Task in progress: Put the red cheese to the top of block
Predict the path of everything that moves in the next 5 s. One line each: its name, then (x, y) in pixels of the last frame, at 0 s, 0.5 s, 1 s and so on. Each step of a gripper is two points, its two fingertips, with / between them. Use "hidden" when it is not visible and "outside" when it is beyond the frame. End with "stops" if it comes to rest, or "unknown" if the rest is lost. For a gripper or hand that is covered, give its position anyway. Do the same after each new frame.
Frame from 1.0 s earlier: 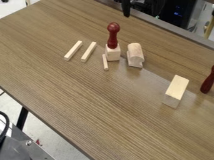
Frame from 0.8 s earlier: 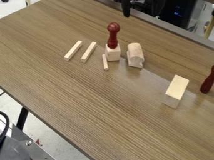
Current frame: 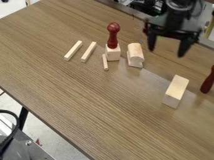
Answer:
slender dark red wooden pin: (210, 80) (210, 80) (210, 80) (210, 80) (210, 80) (210, 80) (211, 80) (209, 82) (205, 71) (200, 67) (192, 66)
black robot gripper: (151, 50)/(180, 56) (161, 71)/(190, 81) (165, 82)/(194, 93) (177, 76)/(201, 86) (189, 70)/(208, 80) (200, 67)/(213, 76) (208, 70)/(213, 77) (209, 72)/(213, 77) (204, 62)/(213, 66) (199, 57)/(212, 62) (190, 57)/(204, 61)

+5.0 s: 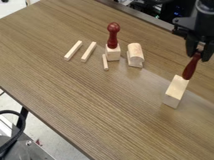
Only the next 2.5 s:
slender dark red wooden pin: (192, 66) (184, 70) (182, 72) stops
black robot gripper: (190, 57)/(204, 61) (183, 61)/(197, 65) (180, 63)/(196, 68) (176, 52)/(199, 57) (172, 32)/(203, 39) (168, 16)/(205, 24)

